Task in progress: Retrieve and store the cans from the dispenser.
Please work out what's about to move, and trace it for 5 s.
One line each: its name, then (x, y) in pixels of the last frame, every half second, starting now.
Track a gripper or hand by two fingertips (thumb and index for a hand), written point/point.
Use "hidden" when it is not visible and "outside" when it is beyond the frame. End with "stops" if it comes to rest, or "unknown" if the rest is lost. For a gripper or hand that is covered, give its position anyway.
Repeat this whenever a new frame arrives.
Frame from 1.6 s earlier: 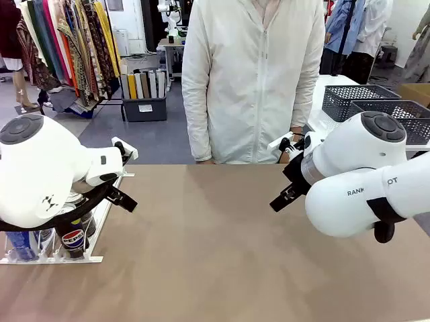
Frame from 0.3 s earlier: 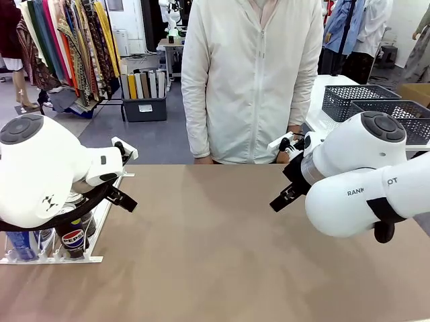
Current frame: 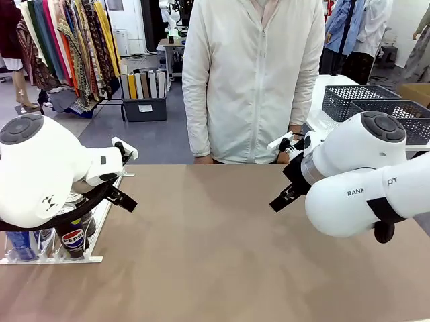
dark grey plastic basket: (391, 122) (391, 122) (391, 122) (391, 122) (390, 122) (376, 140) (344, 193) (343, 201) (343, 208) stops
hand on the left: (214, 172)/(208, 181) outside outside (330, 142)/(329, 149) (375, 115)/(388, 125) (338, 123)/(350, 137) (292, 150)/(290, 167) (281, 151)/(281, 169) (256, 155)/(256, 173) (193, 172)/(187, 181) (189, 172)/(184, 181)
hand on the right: (279, 160)/(281, 170) (287, 160)/(289, 167) (294, 159)/(298, 165) (332, 112)/(329, 121) (353, 99)/(356, 106) (345, 111)/(347, 117) (341, 150)/(353, 150) (339, 147)/(347, 153) (325, 149)/(330, 159) (273, 165)/(277, 175) (267, 166)/(271, 176)
robot's left gripper: (133, 209)/(110, 195) (155, 215)/(134, 206) (58, 150)/(52, 169) outside outside outside outside (52, 204)/(23, 194) (53, 204)/(24, 195) (79, 211)/(38, 215) (87, 218)/(48, 221)
robot's right gripper: (296, 191)/(274, 207) (280, 206)/(263, 215) (359, 175)/(362, 150) outside outside outside stops

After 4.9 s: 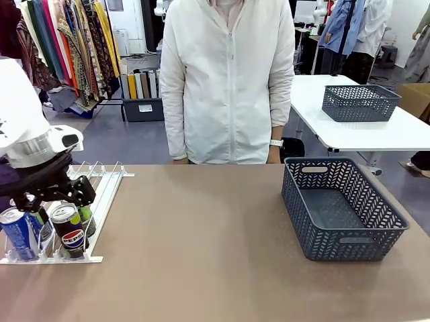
black Pepsi can: (70, 231) (70, 231) (70, 231) (69, 231) (65, 226) (32, 198) (17, 188) (24, 181) (162, 160) (198, 188) (228, 210)
black Pepsi can: (79, 213) (79, 213) (79, 213) (79, 213) (79, 214) (73, 226) (70, 231) stops
hand on the left: (189, 172)/(184, 181) (191, 172)/(186, 181) (193, 172)/(188, 181) (202, 172)/(198, 182) (216, 172)/(212, 181) (222, 170)/(217, 180) (219, 169)/(214, 179) (214, 171)/(209, 180) (215, 173)/(210, 182) outside outside
hand on the right: (267, 166)/(271, 176) (267, 166)/(270, 175) (266, 165)/(270, 175) (272, 166)/(275, 175) (283, 168)/(286, 177) (292, 170)/(295, 179) (288, 170)/(290, 179) (284, 168)/(286, 177) stops
robot's left gripper: (86, 216)/(47, 220) (84, 222)/(47, 224) (85, 223)/(49, 225) (80, 226)/(56, 227) (77, 222)/(52, 222) (30, 187)/outside (18, 175)/outside (27, 173)/outside (171, 157)/(146, 151) (244, 201)/(223, 191) (238, 212)/(220, 200)

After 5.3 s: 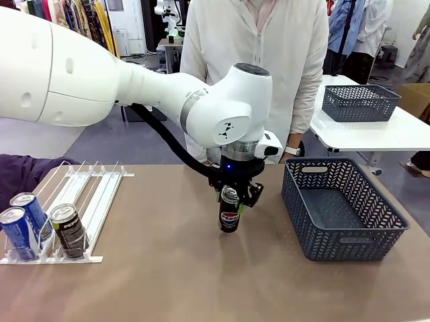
black Pepsi can: (230, 209) (228, 214) (228, 215) (228, 215) (228, 215) (238, 205) (270, 189) (314, 185) (332, 184) stops
hand on the left: outside outside outside (230, 146)/(229, 154) (237, 170)/(221, 181) (252, 187)/(232, 201) (278, 173)/(279, 186) (316, 170)/(329, 181) (305, 153)/(315, 162) (255, 147)/(255, 155) (204, 164)/(200, 173)
hand on the right: (280, 168)/(283, 177) (280, 168)/(282, 177) (279, 168)/(282, 177) (279, 168)/(282, 177) (279, 166)/(282, 176) (280, 164)/(283, 174) (285, 163)/(288, 173) (297, 165)/(299, 174) (296, 166)/(299, 176) (282, 167)/(285, 177) (266, 167)/(269, 176)
robot's left gripper: (240, 211)/(222, 201) (241, 213)/(221, 201) (246, 210)/(218, 194) (227, 165)/(195, 160) (87, 139)/(74, 156) (22, 157)/(31, 184) (21, 155)/(27, 181) (20, 155)/(27, 182) (33, 172)/(25, 191) (59, 193)/(24, 194) (58, 194)/(22, 194)

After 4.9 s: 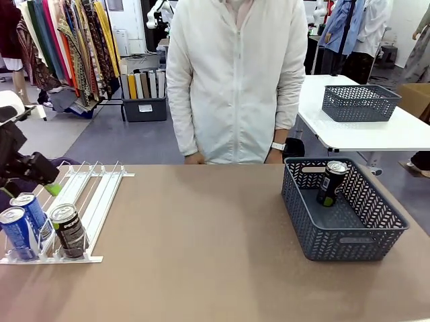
black Pepsi can: (70, 231) (70, 231) (70, 231) (70, 231) (70, 231) (57, 216) (28, 186) (69, 179) (128, 177) (190, 195) (215, 210)
hand on the left: (204, 164)/(200, 173) outside outside outside outside (218, 172)/(213, 181) (222, 171)/(217, 180) (220, 171)/(214, 180) (215, 171)/(210, 180) outside outside
hand on the right: (265, 166)/(269, 176) (267, 168)/(270, 177) (268, 170)/(271, 179) (271, 168)/(274, 177) (273, 166)/(276, 175) (282, 167)/(285, 176) (293, 169)/(295, 178) (291, 169)/(293, 178) (286, 168)/(288, 177) stops
robot's left gripper: (57, 193)/(21, 193) (79, 212)/(43, 211) (86, 222)/(51, 221) (87, 225)/(53, 224) (80, 227)/(57, 226) (73, 216)/(48, 216) (29, 171)/outside (31, 175)/outside (108, 169)/(84, 169) (221, 201)/(201, 194) (226, 213)/(209, 203)

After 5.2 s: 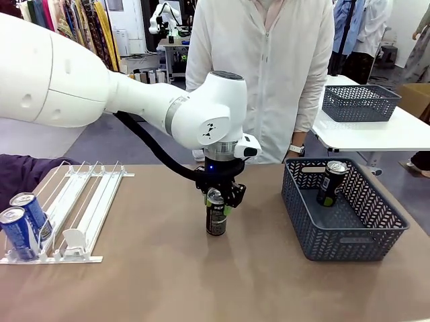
black Pepsi can: (216, 212) (215, 212) (214, 211) (214, 211) (229, 199) (294, 156) (308, 178) (307, 182) stops
hand on the left: outside outside outside (233, 161)/(226, 168) (240, 187)/(225, 198) (295, 139)/(299, 153) (310, 156)/(315, 168) (280, 145)/(279, 157) (216, 161)/(210, 167) (214, 164)/(208, 171) (211, 166)/(205, 174)
hand on the right: (284, 168)/(287, 178) (284, 168)/(287, 178) (284, 168)/(287, 178) (285, 167)/(288, 176) (288, 163)/(291, 172) (289, 160)/(292, 169) (287, 162)/(290, 171) (279, 162)/(282, 172) (271, 165)/(274, 175) stops
robot's left gripper: (226, 213)/(209, 203) (227, 211)/(205, 199) (221, 181)/(192, 173) (149, 143)/(120, 150) (16, 135)/(22, 165) (7, 152)/(18, 185) (1, 148)/(12, 181) (10, 156)/(17, 184) outside outside outside

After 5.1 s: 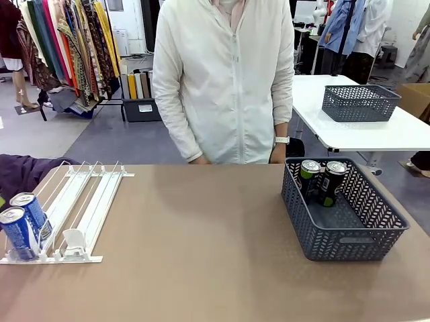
black Pepsi can: (332, 184) (331, 177) (330, 170) (329, 163) (346, 143) (363, 123) (369, 123) stops
black Pepsi can: (307, 182) (307, 175) (307, 169) (306, 162) (334, 140) (361, 117) (366, 117) stops
blue soda can: (20, 234) (20, 234) (20, 234) (20, 234) (20, 235) (20, 235) hidden hidden hidden hidden (214, 209)
blue soda can: (32, 217) (32, 217) (32, 217) (32, 217) (33, 217) (34, 217) (24, 232) (19, 237) stops
dark grey plastic basket: (343, 208) (343, 199) (344, 191) (345, 182) (366, 153) (388, 123) stops
hand on the left: (210, 166)/(205, 175) (238, 159)/(235, 171) (265, 153)/(266, 168) (292, 146)/(296, 164) (332, 131)/(340, 145) (372, 117)/(383, 125) (337, 132)/(338, 139) (262, 158)/(257, 167) (200, 171)/(194, 180) outside outside
hand on the right: (270, 162)/(273, 172) (293, 157)/(299, 163) (317, 151)/(324, 155) (340, 146)/(349, 147) (344, 124)/(349, 128) (348, 103)/(349, 109) (338, 112)/(337, 123) (301, 143)/(303, 153) (271, 164)/(275, 173) (269, 165)/(273, 172) (276, 162)/(281, 167)
robot's left gripper: outside (25, 210)/outside (40, 217)/(6, 215) (39, 223)/(4, 222) (34, 228)/(6, 226) (30, 230)/(8, 229) (9, 220)/outside outside outside (18, 185)/outside (213, 200)/(187, 197)

